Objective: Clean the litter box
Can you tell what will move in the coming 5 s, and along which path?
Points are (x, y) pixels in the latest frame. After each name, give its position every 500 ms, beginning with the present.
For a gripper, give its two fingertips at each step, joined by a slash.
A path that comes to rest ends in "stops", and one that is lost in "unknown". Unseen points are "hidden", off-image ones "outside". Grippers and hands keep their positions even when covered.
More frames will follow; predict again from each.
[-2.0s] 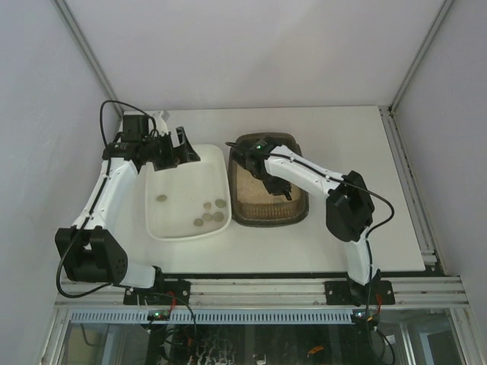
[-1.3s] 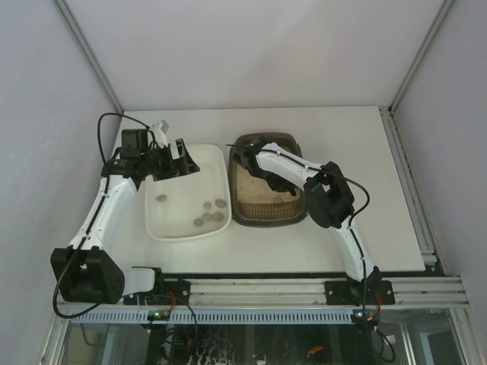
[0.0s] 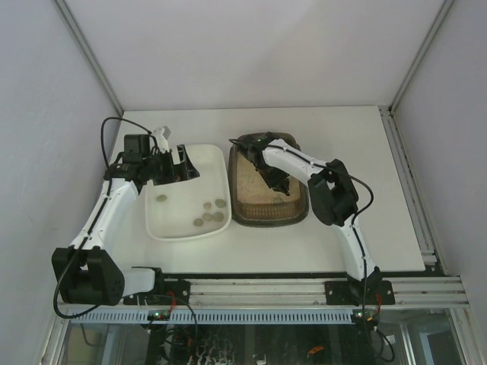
black slotted litter scoop: (277, 170) (282, 166) (285, 162) (285, 161) (281, 159) (278, 161) (276, 161) stops
robot's right gripper: (286, 190)/(287, 189) (298, 183)/(299, 182) (302, 179)/(303, 178) (301, 178)/(302, 178) (292, 179)/(293, 178) (292, 180)/(293, 179) (294, 179)/(296, 179) (289, 181)/(290, 181) (280, 185)/(281, 184) (278, 186)/(279, 186) (278, 189)/(279, 189)

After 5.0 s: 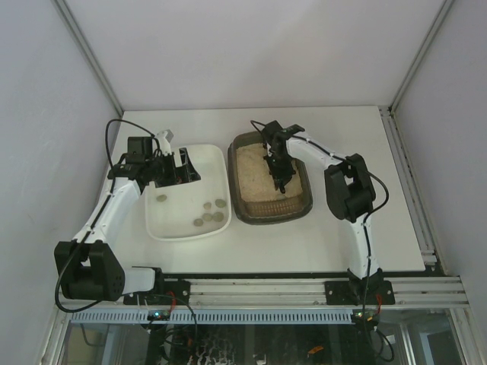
black slotted litter scoop: (275, 164) (276, 162) (274, 161) (275, 159) (280, 155) (277, 152) (272, 149) (277, 150) (276, 149) (273, 154) (273, 159)
grey-green litter clump: hidden hidden (259, 152) (262, 150) (270, 143) (270, 141) (265, 150) (268, 152) (267, 150) (266, 155) (272, 156)
robot's left gripper: (178, 181)/(199, 177) (178, 181)/(200, 177) (179, 181)/(200, 178) (168, 183)/(192, 183) (157, 194)/(182, 197) (161, 205)/(185, 210) (155, 196)/(180, 202) (158, 196)/(182, 203) (161, 196)/(185, 203) (162, 197)/(185, 205) (164, 201)/(187, 209)
robot's right gripper: (278, 189)/(279, 188) (276, 190)/(277, 190) (271, 191)/(272, 191) (272, 191)/(272, 191) (272, 187)/(272, 187) (265, 182)/(265, 183) (258, 183)/(259, 183) (263, 183)/(263, 183) (255, 183)/(255, 184) (258, 178)/(257, 179) (260, 183)/(260, 184)

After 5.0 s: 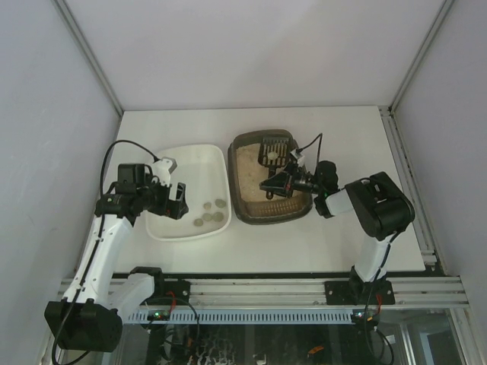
black slotted litter scoop: (273, 159) (264, 166) (240, 170) (215, 174) (209, 175) (252, 148) (321, 132) (336, 142) (372, 148) (383, 156) (387, 159)
grey-green litter clump: (272, 156) (264, 164) (237, 166) (209, 168) (194, 209) (187, 233) (186, 234) (186, 234) (186, 234) hidden hidden
robot's left gripper: (164, 201)/(187, 209) (163, 204)/(186, 211) (161, 205)/(184, 212) (158, 210)/(179, 217) (154, 210)/(175, 216) (152, 190)/(177, 196) (197, 136)/(222, 137) (221, 143)/(246, 139) (270, 141)/(295, 140) (285, 163)/(307, 162) (297, 169)/(312, 171)
robot's right gripper: (259, 186)/(259, 186) (253, 193)/(253, 194) (245, 187)/(245, 187) (224, 208)/(225, 208) (224, 206)/(225, 205) (250, 187)/(251, 187) (308, 171)/(309, 171) (319, 180)/(321, 180) (340, 179)/(342, 180) (352, 190)/(353, 191) (354, 191)/(356, 192)

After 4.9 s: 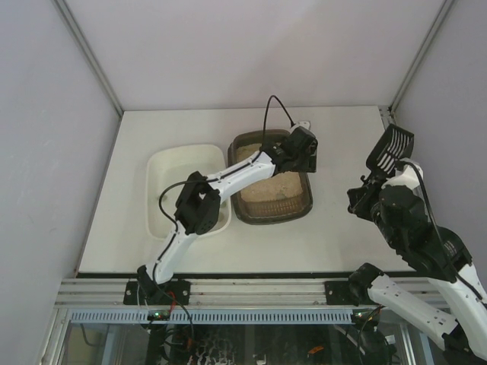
brown litter box with sand: (269, 176) (274, 164) (288, 169) (287, 199) (289, 215) (294, 211) (296, 201) stops
black slotted litter scoop: (385, 159) (392, 160) (394, 161) (392, 162) (393, 165) (387, 169) (368, 169) (332, 166) (305, 170) (299, 180) (299, 184)
grey-green litter clump: (280, 196) hidden hidden hidden hidden hidden hidden (276, 185) stops
robot's left gripper: (297, 166)/(314, 167) (305, 176)/(305, 176) (301, 195)/(302, 196) (272, 223)/(271, 223) (254, 226)/(253, 226) (257, 210)/(256, 210) (274, 176)/(253, 189) (253, 134)/(251, 165) (220, 156)/(240, 158) (225, 170)/(246, 161) (225, 166)/(246, 157)
robot's right gripper: (352, 191)/(353, 192) (356, 192)/(357, 192) (356, 193)/(358, 193) (355, 194)/(356, 194) (356, 196)/(357, 196) (353, 199)/(354, 200) (335, 202)/(336, 203) (315, 194)/(316, 195) (291, 202)/(293, 203) (295, 209)/(296, 210) (296, 211)/(297, 211)

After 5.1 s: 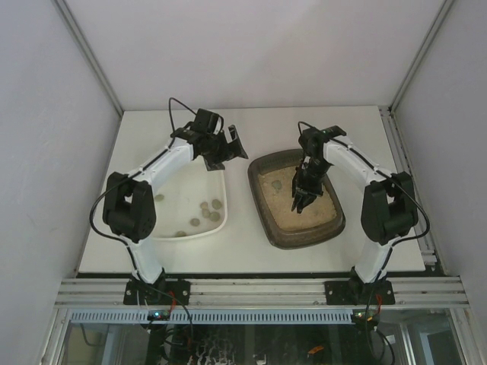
black slotted litter scoop: (299, 184) (295, 184) (292, 188) (289, 188) (285, 188) (276, 188) (271, 186) (279, 185) (294, 183) (301, 184) (304, 183)
grey-green litter clump: (276, 185) (276, 185) (275, 184) (273, 182) (272, 180) (267, 179) (263, 177) (269, 174) (285, 168) (293, 171) (295, 171)
robot's left gripper: (226, 167)/(247, 158) (229, 176)/(251, 167) (228, 173)/(250, 164) (227, 174)/(249, 166) (228, 175)/(249, 166) (226, 176)/(248, 168) (225, 175)/(247, 167) (224, 177)/(246, 170) (212, 173)/(236, 167) (179, 158)/(207, 158) (152, 173)/(181, 171)
robot's right gripper: (296, 210)/(297, 211) (292, 209)/(293, 210) (292, 216)/(293, 216) (294, 217)/(295, 217) (291, 216)/(293, 216) (281, 219)/(282, 219) (277, 215)/(278, 215) (277, 213)/(278, 213) (288, 212)/(289, 212) (286, 216)/(286, 216) (285, 211)/(285, 211)

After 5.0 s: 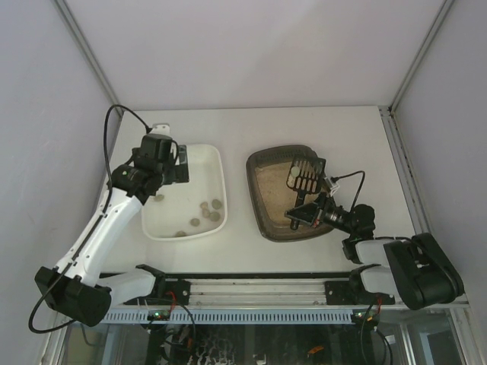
black slotted litter scoop: (304, 183) (304, 185) (303, 186) (300, 188) (283, 185) (244, 179) (205, 174) (202, 191) (268, 144) (340, 156) (334, 166)
grey-green litter clump: (295, 171) (297, 178) (297, 184) (291, 186) (278, 182) (239, 181) (200, 180) (178, 220) (174, 224) (173, 224) hidden
robot's left gripper: (152, 174)/(182, 172) (169, 182)/(196, 179) (172, 178)/(199, 175) (171, 183)/(198, 179) (169, 181)/(196, 178) (148, 181)/(170, 169) (124, 174)/(147, 159) (106, 180)/(130, 161) (140, 170)/(166, 158) (227, 169)/(253, 165) (247, 187)/(271, 188)
robot's right gripper: (285, 211)/(285, 211) (290, 210)/(290, 211) (287, 214)/(287, 214) (288, 214)/(288, 215) (283, 208)/(283, 209) (255, 199)/(256, 200) (210, 207)/(211, 207) (223, 217)/(224, 216) (249, 177)/(250, 177) (318, 192)/(320, 192) (314, 201)/(316, 201)

